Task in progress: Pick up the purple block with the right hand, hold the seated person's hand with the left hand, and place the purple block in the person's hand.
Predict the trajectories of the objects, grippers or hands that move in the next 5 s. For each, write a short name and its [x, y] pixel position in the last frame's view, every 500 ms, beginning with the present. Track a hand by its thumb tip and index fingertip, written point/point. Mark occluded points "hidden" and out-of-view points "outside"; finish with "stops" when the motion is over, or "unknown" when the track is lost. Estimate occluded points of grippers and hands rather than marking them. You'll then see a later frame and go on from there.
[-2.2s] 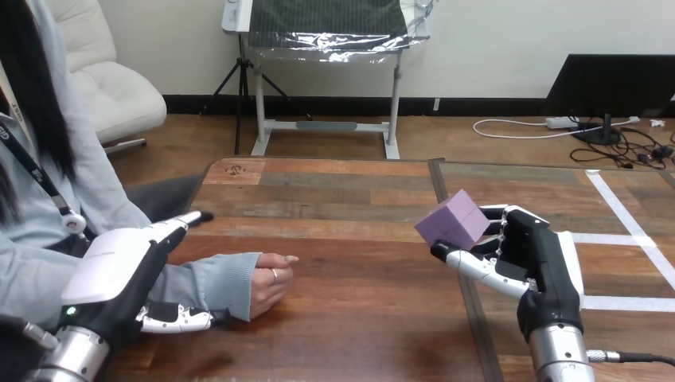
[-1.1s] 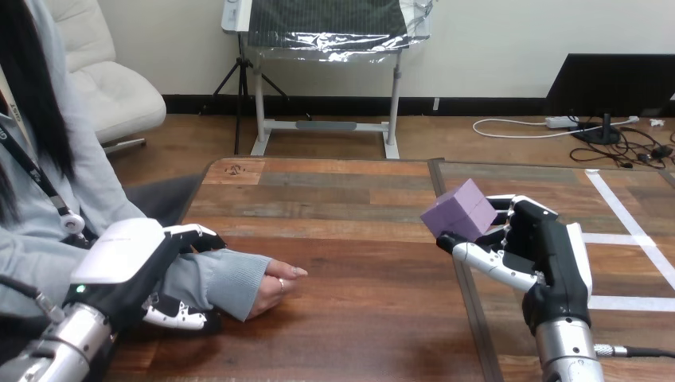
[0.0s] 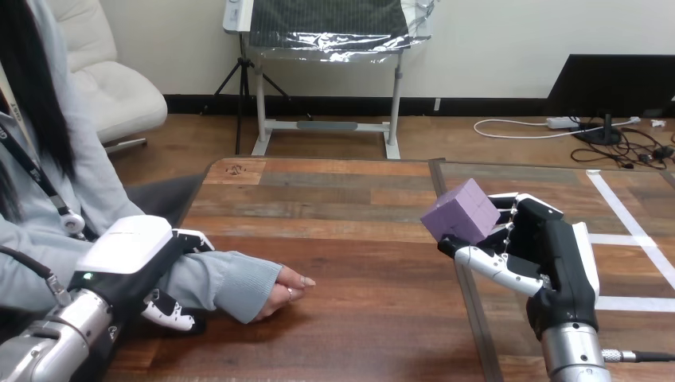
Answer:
purple block: [461, 214] [459, 218] [458, 221] [457, 225] [443, 233] [428, 242] [413, 250] [397, 257] [380, 264] [362, 269] [343, 272]
left robot hand: [205, 324]/[213, 255] [204, 322]/[209, 256] [204, 320]/[205, 257] [204, 318]/[200, 259] [206, 320]/[205, 259] [209, 323]/[209, 259] [215, 322]/[216, 256] [225, 316]/[224, 248] [235, 310]/[233, 239] [245, 305]/[242, 233] [254, 299]/[251, 229]
right robot hand: [439, 244]/[484, 199] [438, 247]/[483, 203] [437, 250]/[481, 206] [436, 253]/[480, 210] [423, 261]/[464, 219] [410, 269]/[449, 227] [396, 276]/[433, 235] [381, 283]/[417, 241] [366, 290]/[400, 247] [349, 297]/[380, 250] [331, 303]/[355, 251]
person's hand: [314, 283]/[303, 291] [314, 284]/[302, 293] [314, 286]/[302, 294] [313, 287]/[302, 295] [316, 276]/[319, 313] [318, 264]/[336, 330] [323, 253]/[351, 339] [331, 241]/[364, 335] [340, 229]/[376, 332] [349, 229]/[381, 335] [361, 248]/[373, 346]

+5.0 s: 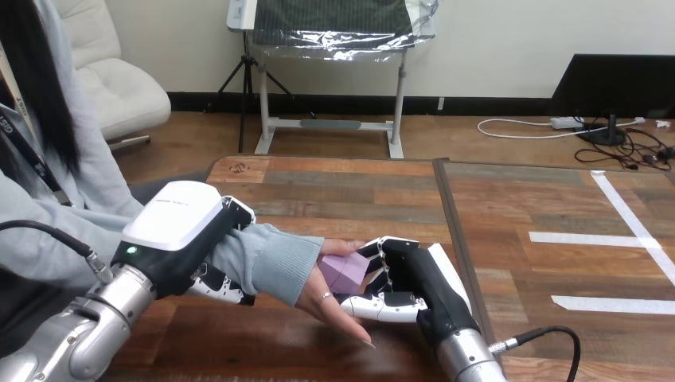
purple block: [343, 272] [341, 274] [339, 274] [338, 273] [338, 269] [337, 265] [338, 255] [334, 242] [323, 238] [305, 244] [285, 254]
left robot hand: [254, 299]/[251, 229] [255, 301]/[251, 231] [255, 302]/[251, 232] [255, 302]/[253, 231] [261, 300]/[260, 227] [267, 297]/[268, 222] [280, 291]/[278, 205] [298, 283]/[276, 158] [304, 286]/[264, 133] [308, 306]/[261, 139] [313, 333]/[263, 152]
right robot hand: [331, 303]/[355, 251] [331, 304]/[353, 252] [330, 305]/[352, 252] [329, 303]/[351, 249] [330, 300]/[349, 241] [332, 296]/[347, 232] [335, 282]/[360, 213] [346, 259]/[382, 183] [353, 250]/[387, 162] [355, 252]/[384, 152] [357, 257]/[379, 147]
person's hand: [361, 248]/[373, 346] [360, 253]/[375, 346] [359, 255]/[376, 346] [358, 255]/[375, 346] [358, 251]/[374, 340] [358, 247]/[372, 335] [359, 235]/[371, 323] [353, 219]/[373, 298] [340, 215]/[366, 273] [321, 224]/[345, 262] [299, 238]/[318, 258]

